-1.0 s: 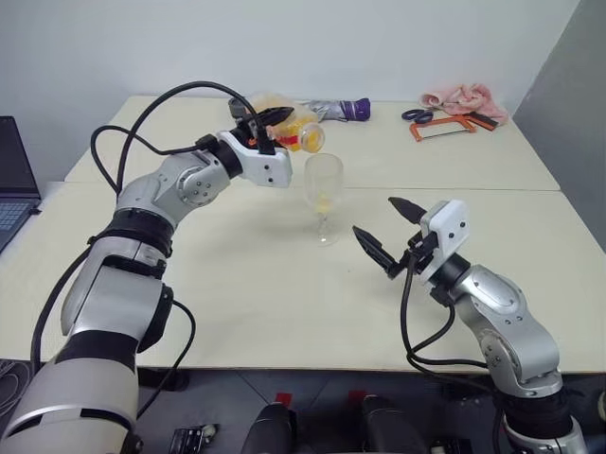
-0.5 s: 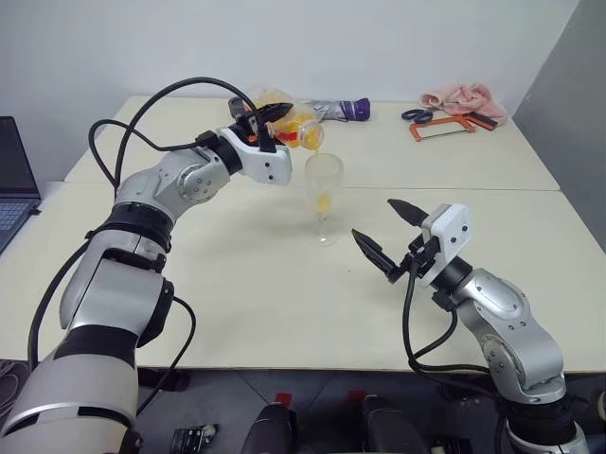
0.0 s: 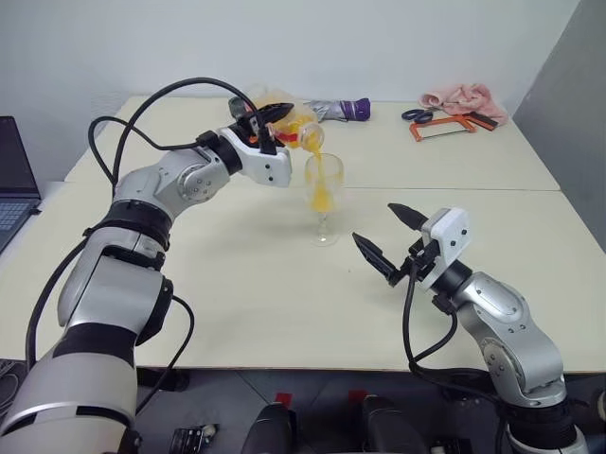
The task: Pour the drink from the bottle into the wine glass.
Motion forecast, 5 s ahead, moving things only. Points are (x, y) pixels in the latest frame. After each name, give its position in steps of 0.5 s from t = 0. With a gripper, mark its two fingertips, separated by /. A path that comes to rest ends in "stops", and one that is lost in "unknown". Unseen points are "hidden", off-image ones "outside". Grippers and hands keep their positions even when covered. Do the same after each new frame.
clear plastic bottle of orange drink: (280, 114) (282, 109) (282, 109) (277, 110) (277, 106) (277, 106) (277, 107) (291, 111) (242, 134) (208, 185) (199, 196)
left gripper: (294, 105)/(284, 130) (297, 101)/(285, 125) (297, 100)/(285, 125) (294, 103)/(281, 128) (294, 98)/(281, 123) (294, 97)/(281, 123) (293, 99)/(281, 124) (298, 94)/(293, 119) (229, 117)/(258, 132) (189, 173)/(220, 179) (177, 193)/(217, 199)
right gripper: (352, 233)/(387, 204) (352, 233)/(387, 204) (351, 233)/(387, 204) (351, 234)/(386, 205) (350, 234)/(385, 205) (349, 235)/(384, 206) (347, 236)/(383, 207) (347, 234)/(382, 205) (331, 245)/(360, 207) (304, 254)/(328, 213) (297, 259)/(320, 218)

